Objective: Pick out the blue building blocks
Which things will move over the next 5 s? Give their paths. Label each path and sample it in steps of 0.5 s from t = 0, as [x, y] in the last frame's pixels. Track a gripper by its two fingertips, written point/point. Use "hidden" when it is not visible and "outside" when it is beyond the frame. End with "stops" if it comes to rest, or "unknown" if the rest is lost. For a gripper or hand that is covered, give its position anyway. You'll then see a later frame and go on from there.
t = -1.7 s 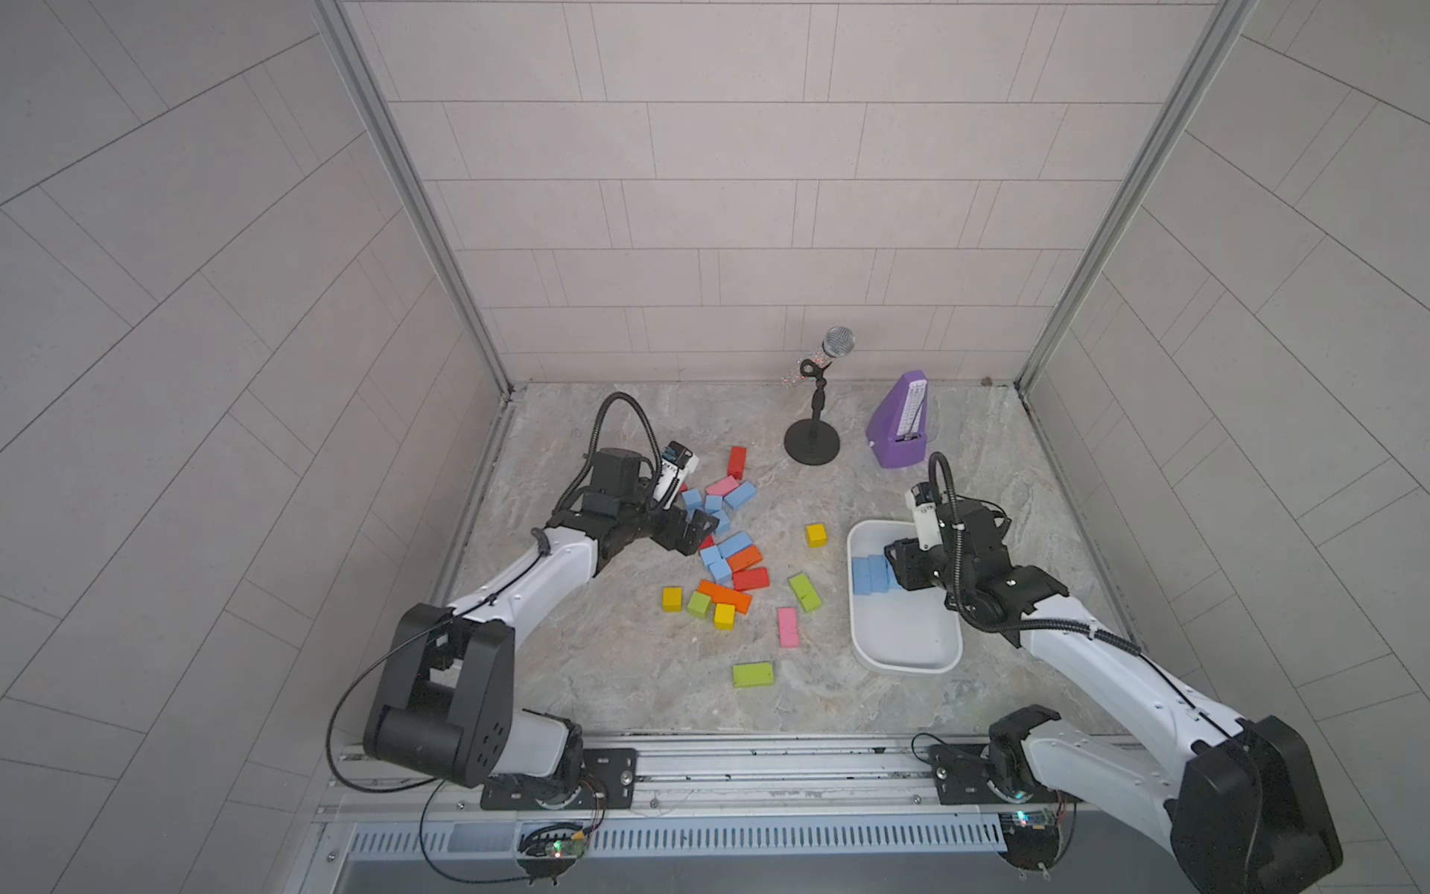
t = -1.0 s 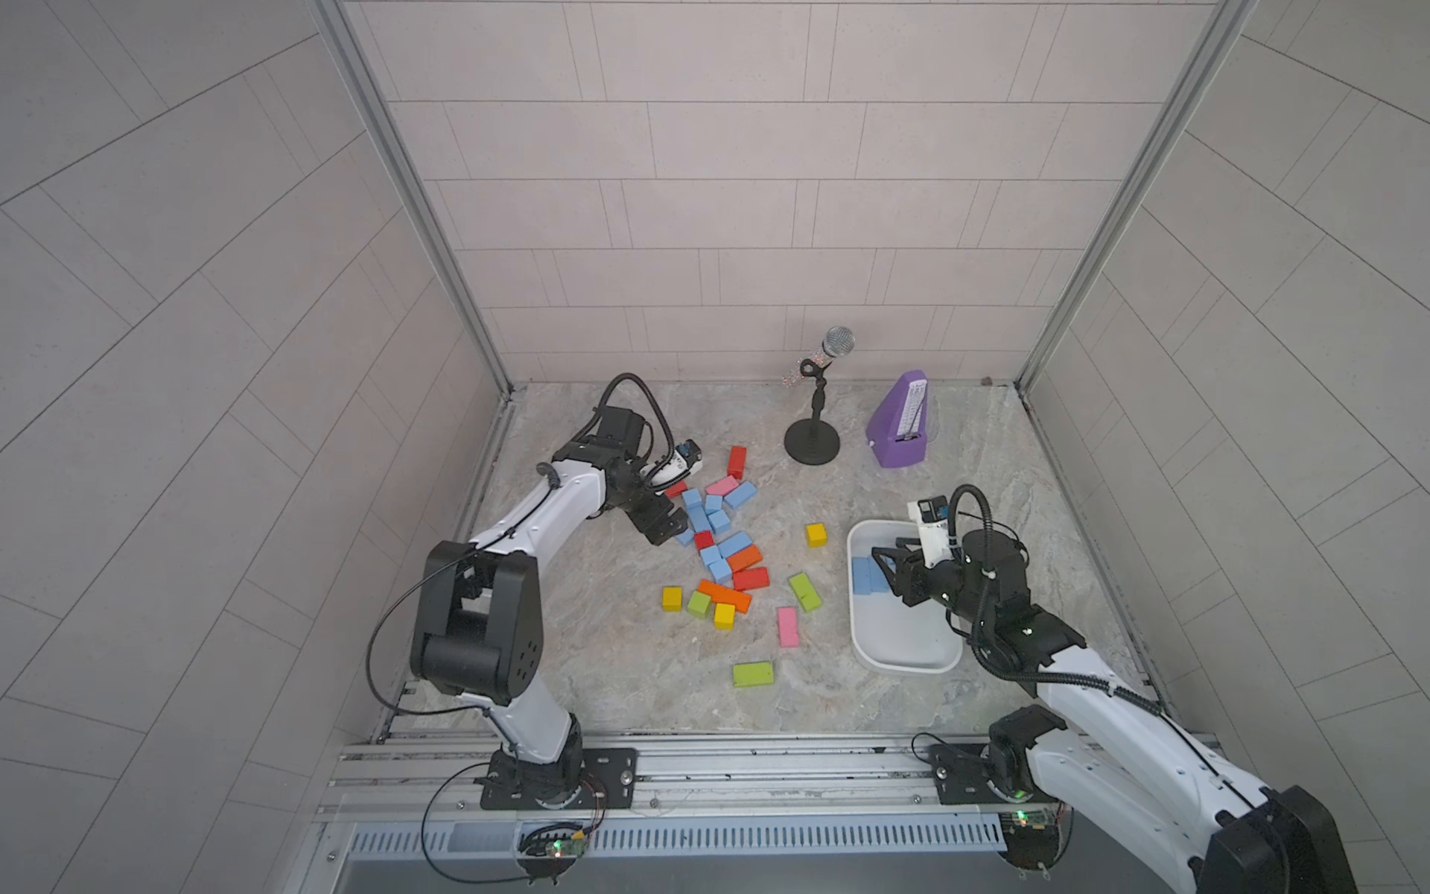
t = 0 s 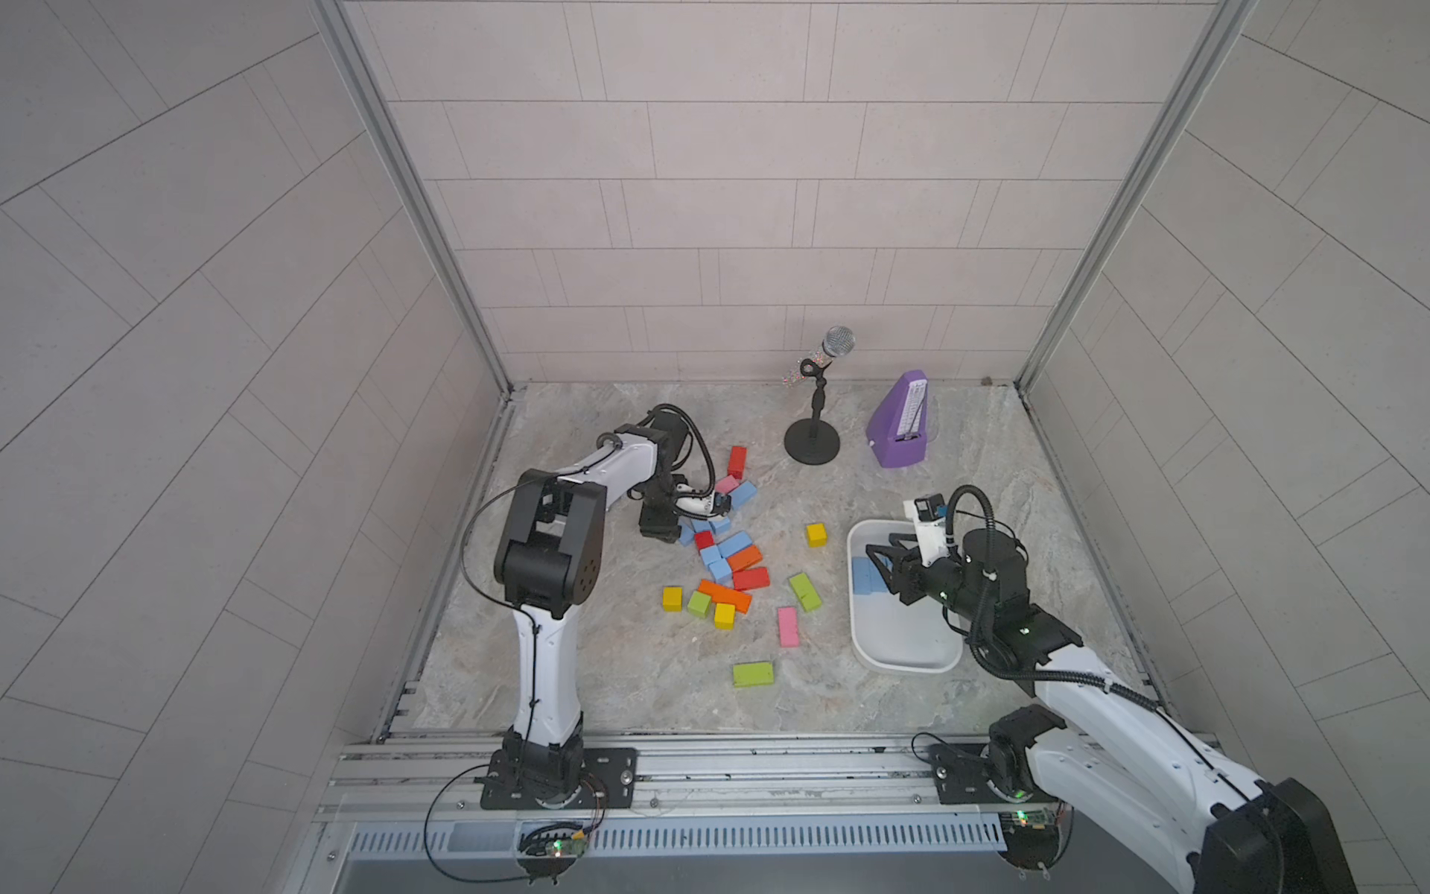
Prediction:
light blue block: [682, 532] [687, 534] [688, 532] [708, 514] [733, 512] [746, 539] [757, 537] [796, 525] hidden hidden hidden
left gripper: [679, 527]/[668, 541] [683, 526]/[674, 541] [678, 529]/[673, 544] [699, 525]/[704, 536] [731, 523]/[737, 536] [744, 543]/[748, 561] [744, 543]/[754, 569] [744, 526]/[760, 570] [735, 519]/[760, 552] stops
right gripper: [865, 545]/[889, 590] [868, 545]/[891, 590] [866, 542]/[888, 588] [849, 539]/[827, 563] [802, 532]/[789, 561] [760, 516]/[755, 552] [760, 526]/[754, 554] [816, 526]/[809, 545] [876, 548]/[884, 569] [865, 552]/[860, 563] [863, 549]/[856, 565]

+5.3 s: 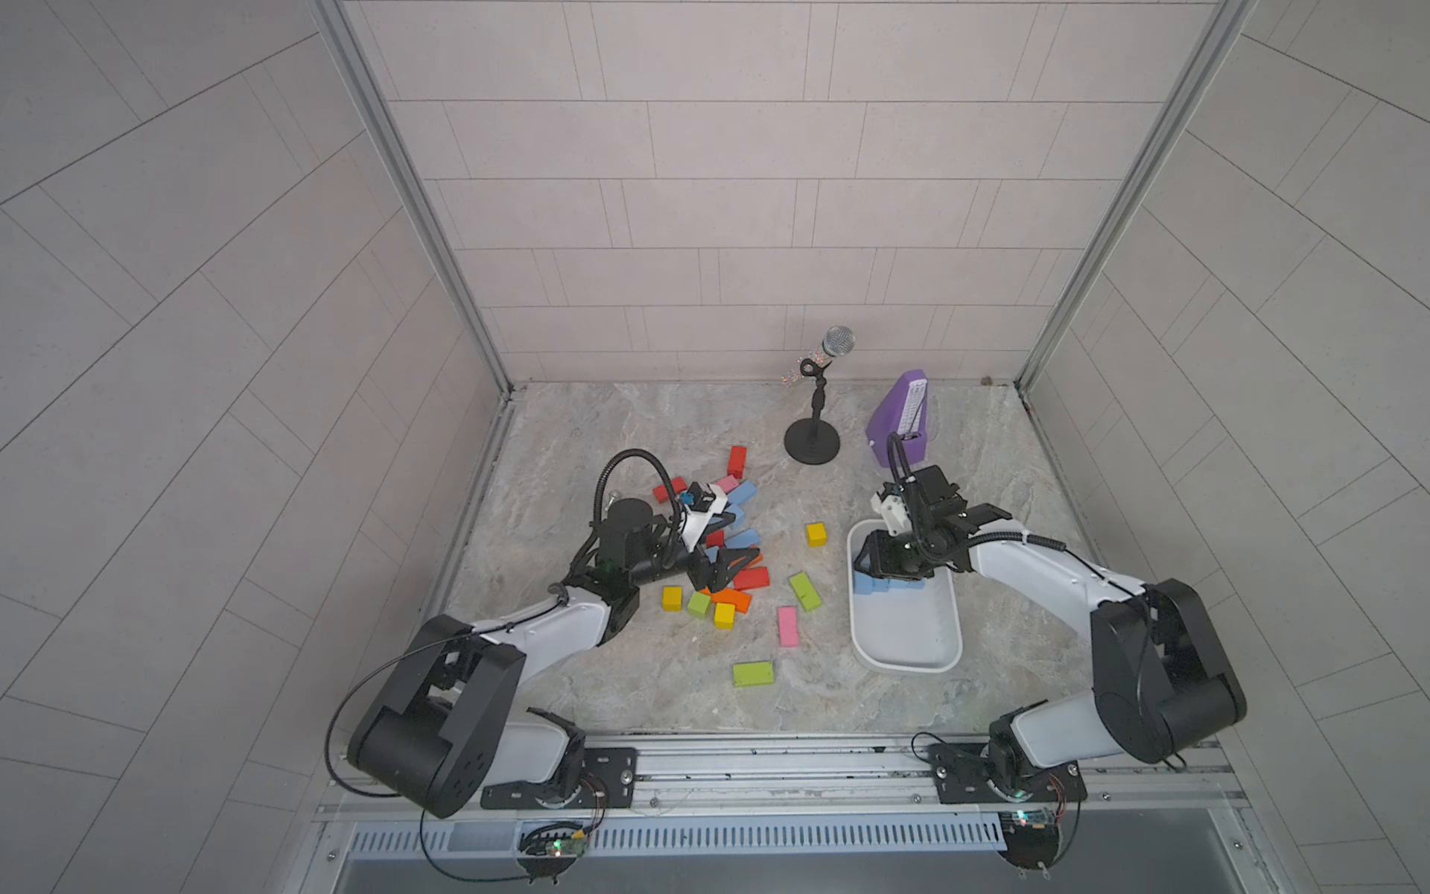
left gripper: [735, 519]/[760, 552] [737, 513]/[724, 541] [723, 499]/[697, 519] [713, 495]/[689, 510] [708, 489]/[684, 502] [714, 481]/[691, 495] [757, 501]/[746, 516] [789, 518]/[787, 534] [791, 523]/[789, 539] stops
right gripper: [862, 548]/[854, 565] [860, 544]/[872, 569] [849, 552]/[874, 579] [846, 557]/[874, 584] [850, 554]/[876, 580] [862, 540]/[879, 564] [842, 533]/[855, 551] [821, 524]/[831, 538] [801, 513]/[807, 530] stops

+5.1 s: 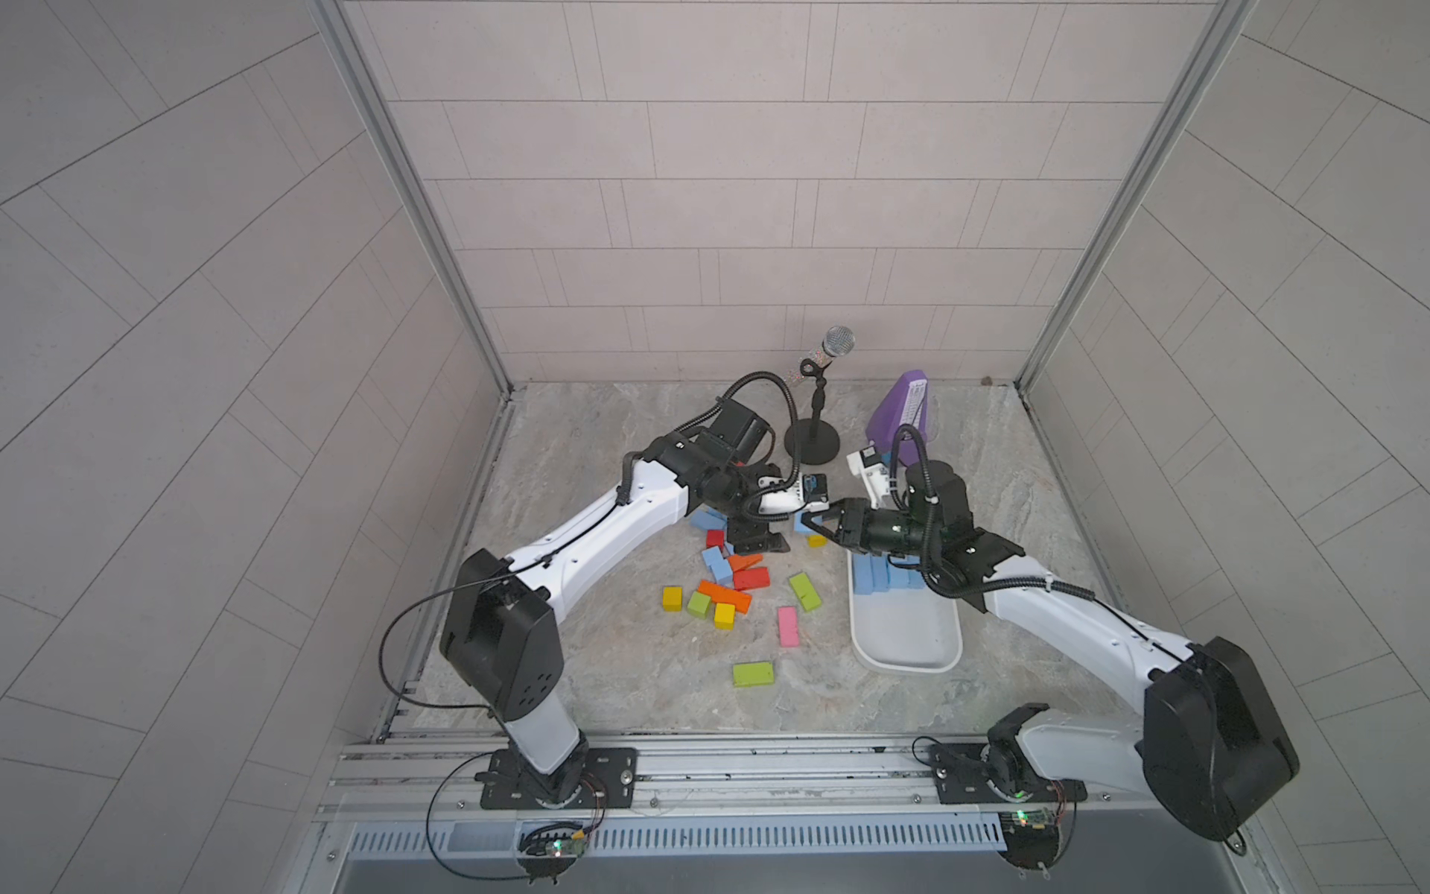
light blue block: [802, 525] hidden hidden [865, 599] stops
left gripper: [786, 521]/[789, 550] [755, 579]/[735, 599] [753, 575]/[731, 596] [745, 566]/[723, 589] [724, 542]/[703, 569] [692, 516]/[675, 547] [679, 498]/[666, 530] [679, 496]/[664, 530] [682, 498]/[666, 532] [709, 522]/[690, 551] [736, 545]/[715, 571]
right gripper: [804, 516]/[811, 530] [878, 577]/[889, 597] [865, 586]/[875, 606] [854, 588]/[864, 609] [846, 570]/[862, 597] [804, 551]/[822, 578] [731, 525]/[744, 550] [717, 514]/[735, 539] [713, 505]/[731, 530] [790, 534]/[805, 560] [867, 562]/[879, 591]

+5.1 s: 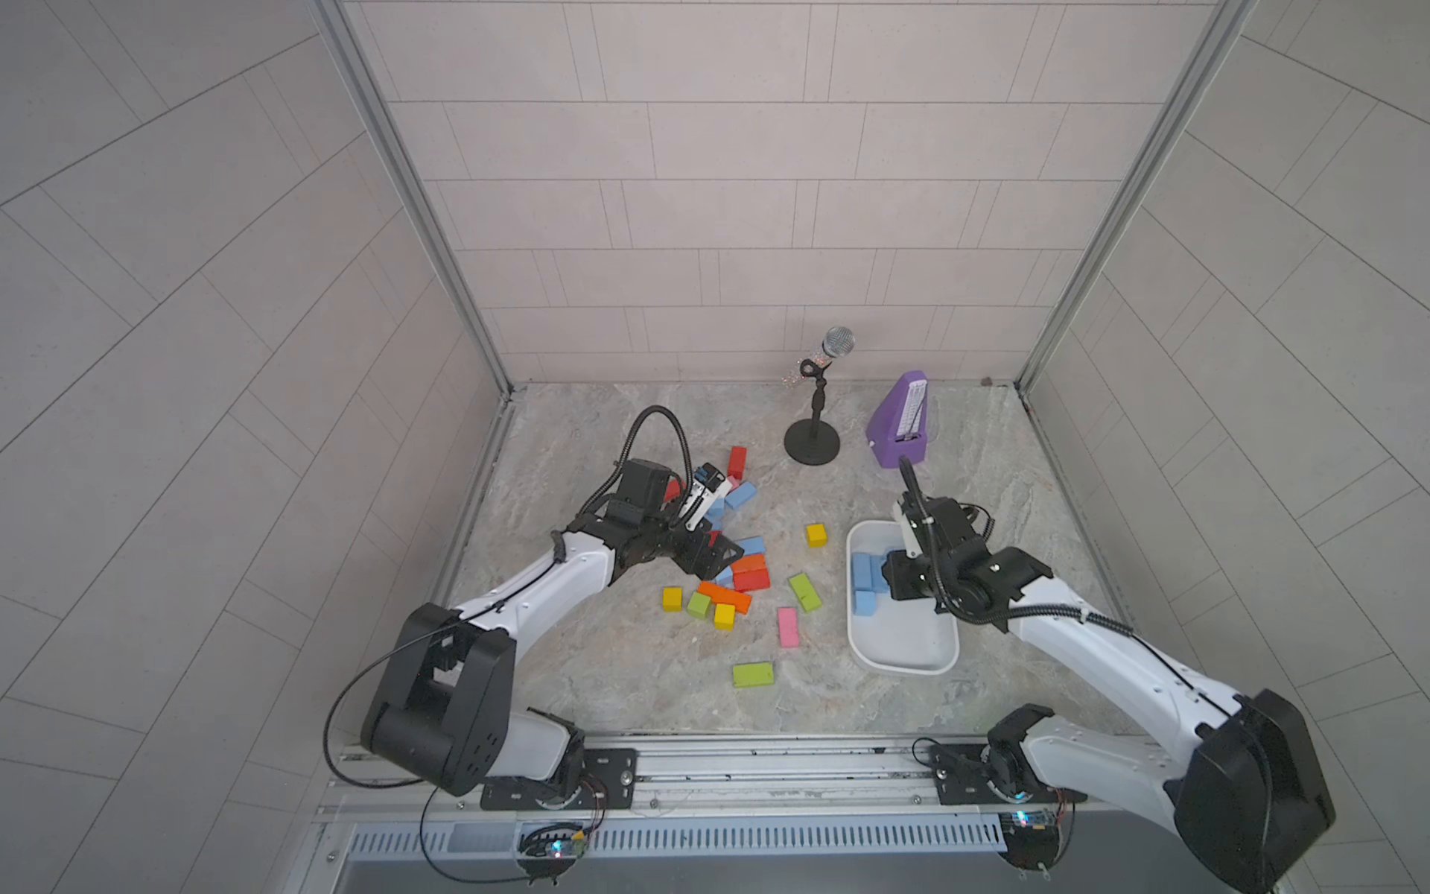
left gripper: [742, 550]/[719, 574] [742, 554]/[717, 579] [740, 554]/[717, 579] [738, 550]/[713, 575] [712, 525]/[693, 553] [684, 510]/[670, 539] [666, 501]/[654, 532] [662, 501]/[651, 532] [676, 506]/[662, 538] [693, 513]/[675, 544] [742, 552]/[717, 579]
right gripper: [883, 568]/[894, 597] [880, 586]/[894, 610] [869, 588]/[880, 610] [871, 582]/[884, 606] [866, 568]/[885, 600] [804, 545]/[829, 579] [723, 540]/[743, 567] [704, 564]/[726, 591] [721, 564]/[741, 591] [743, 559]/[761, 586] [884, 558]/[897, 594]

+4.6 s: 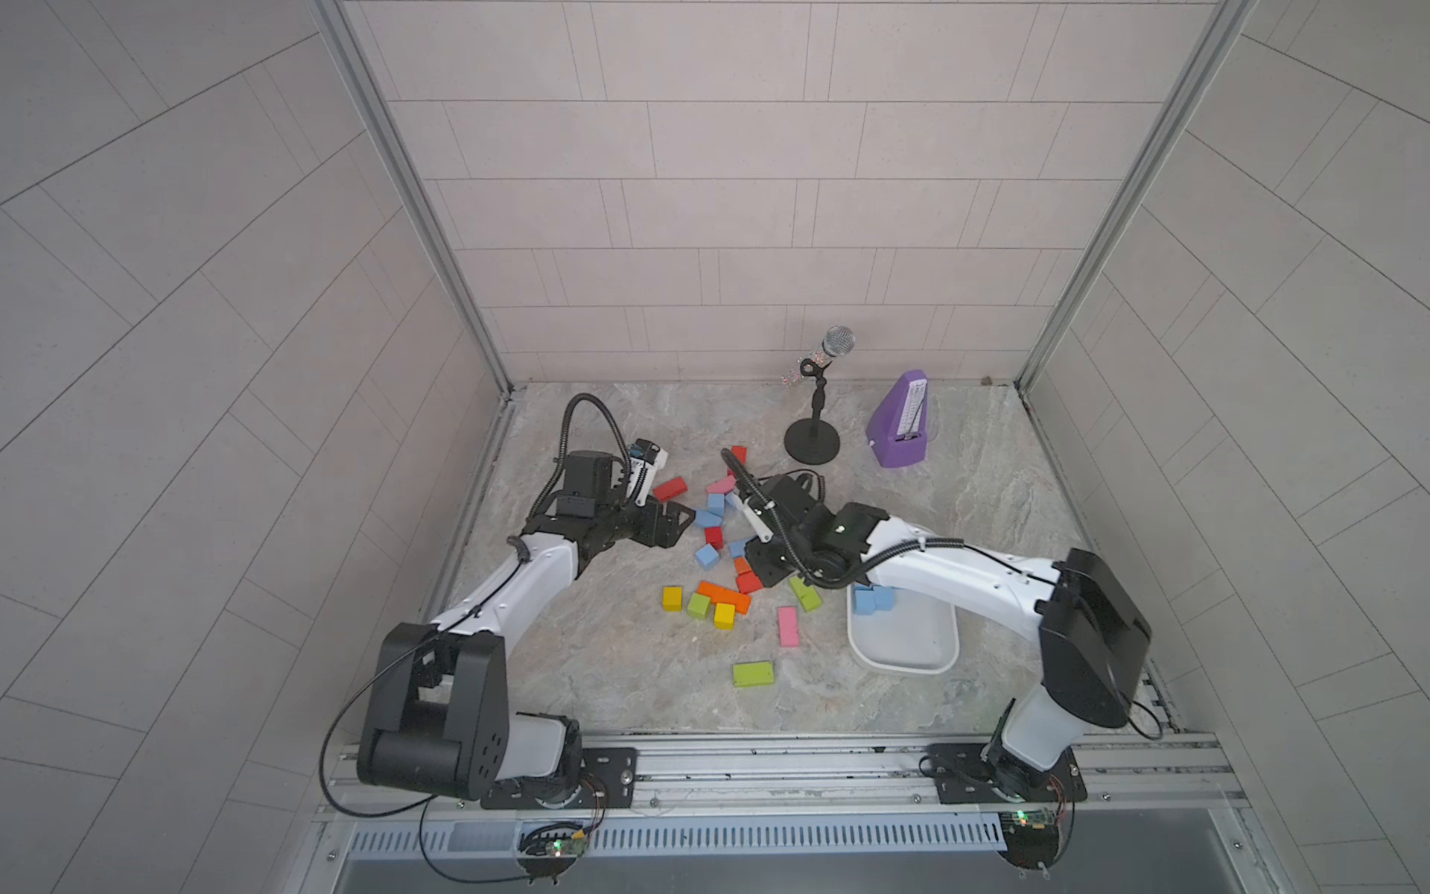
left gripper: [695, 514]/[677, 545] [742, 553]/[717, 580] [742, 559]/[717, 583] [742, 559]/[717, 583] [740, 556]/[715, 581] [724, 539]/[701, 566] [696, 516]/[677, 548] [676, 510]/[659, 543] [684, 518]/[666, 548] [710, 535]/[688, 559] [722, 553]/[702, 572]
right gripper: [746, 559]/[764, 586] [887, 562]/[899, 597] [907, 590]/[914, 621] [897, 584]/[904, 613] [888, 578]/[896, 605] [840, 561]/[854, 592] [769, 546]/[791, 579] [754, 547]/[778, 579] [762, 550]/[787, 582] [784, 554]/[811, 587] [791, 552]/[817, 586]

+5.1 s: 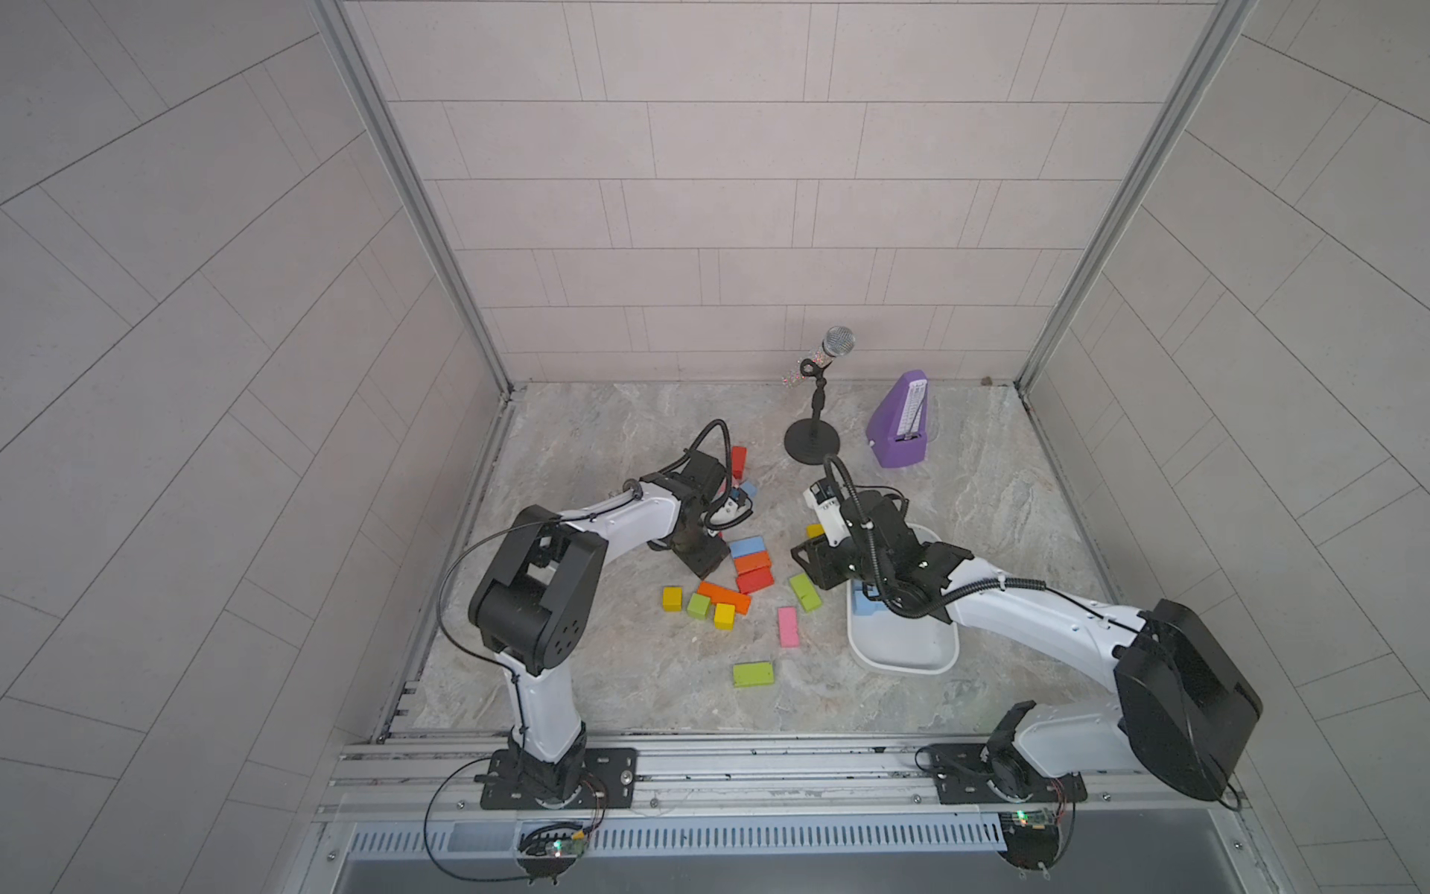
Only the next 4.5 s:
left gripper: [724, 557]/[704, 574] [730, 560]/[713, 577] [735, 563]/[722, 579] [746, 573]/[734, 586] [755, 570]/[748, 588] [757, 566]/[754, 589] [761, 576]/[746, 600] [761, 580]/[734, 603] stops
right gripper: [791, 552]/[818, 586] [792, 559]/[819, 590] [793, 565]/[820, 595] [778, 570]/[807, 595] [757, 570]/[786, 592] [751, 570]/[775, 588] [802, 559]/[820, 578] [888, 561]/[897, 589] [904, 570]/[911, 600] [899, 570]/[908, 600]

